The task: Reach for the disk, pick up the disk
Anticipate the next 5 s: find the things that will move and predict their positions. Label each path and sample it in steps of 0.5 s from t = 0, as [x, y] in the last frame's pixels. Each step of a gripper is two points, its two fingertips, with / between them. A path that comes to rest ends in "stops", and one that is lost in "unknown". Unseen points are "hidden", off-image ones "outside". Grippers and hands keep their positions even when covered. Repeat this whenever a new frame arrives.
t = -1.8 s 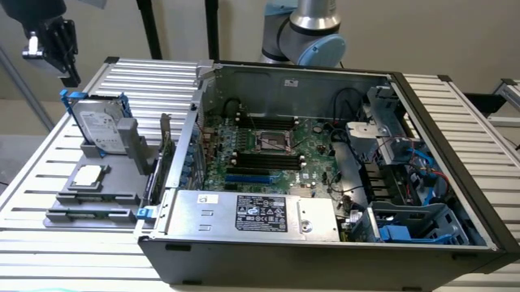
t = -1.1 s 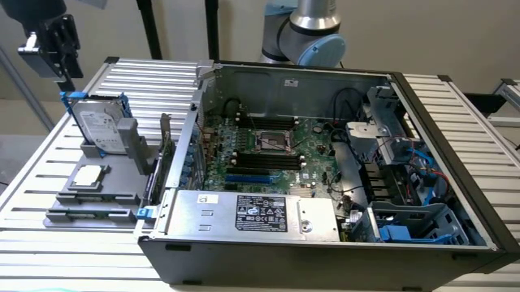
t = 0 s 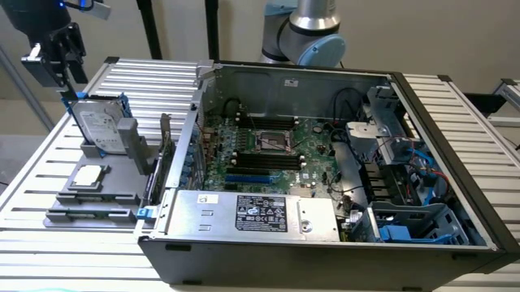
black robot gripper: [70, 99]/[81, 82] [72, 104]/[84, 87] [73, 108]/[85, 91] [74, 112]/[86, 94] [75, 115]/[87, 97] [76, 117]/[87, 99] [78, 118]/[88, 100] [79, 118]/[88, 101] [79, 118]/[87, 104] [80, 118]/[86, 107] [81, 117]/[85, 110]

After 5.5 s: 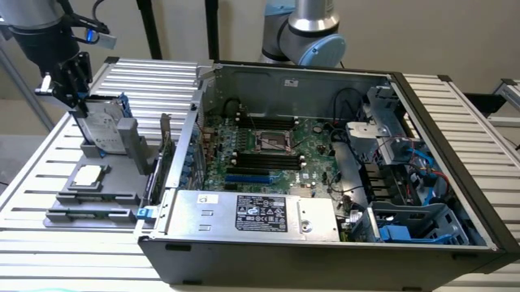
hard disk in blue caddy: [105, 125] [105, 125] [105, 125] [104, 126] [104, 125] [103, 124] [103, 122] [103, 121] [100, 116] [98, 108] [96, 99]
black robot gripper: [81, 117]/[84, 112] [81, 117]/[84, 112] [81, 117]/[84, 113] [80, 118]/[84, 114] [80, 117]/[83, 112] [79, 116]/[82, 111] [78, 115]/[81, 110] [77, 113]/[81, 108] [75, 107]/[78, 103] [70, 98]/[74, 93] [66, 88]/[69, 83]

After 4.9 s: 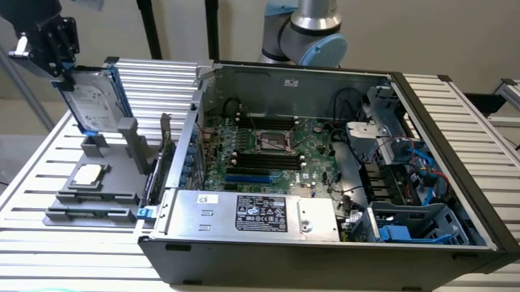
hard disk in blue caddy: [96, 101] [94, 91] [94, 82] [95, 72] [96, 63] [102, 53] [109, 46] [122, 44] [136, 47] [150, 51] [159, 54]
black robot gripper: [67, 90]/[70, 85] [63, 80]/[66, 76] [61, 70]/[64, 66] [62, 58]/[65, 54] [62, 47]/[66, 43] [68, 36]/[71, 32] [76, 28]/[79, 24] [89, 26]/[91, 22] [103, 29]/[106, 25] [118, 33]/[121, 29] [128, 36]/[130, 32]

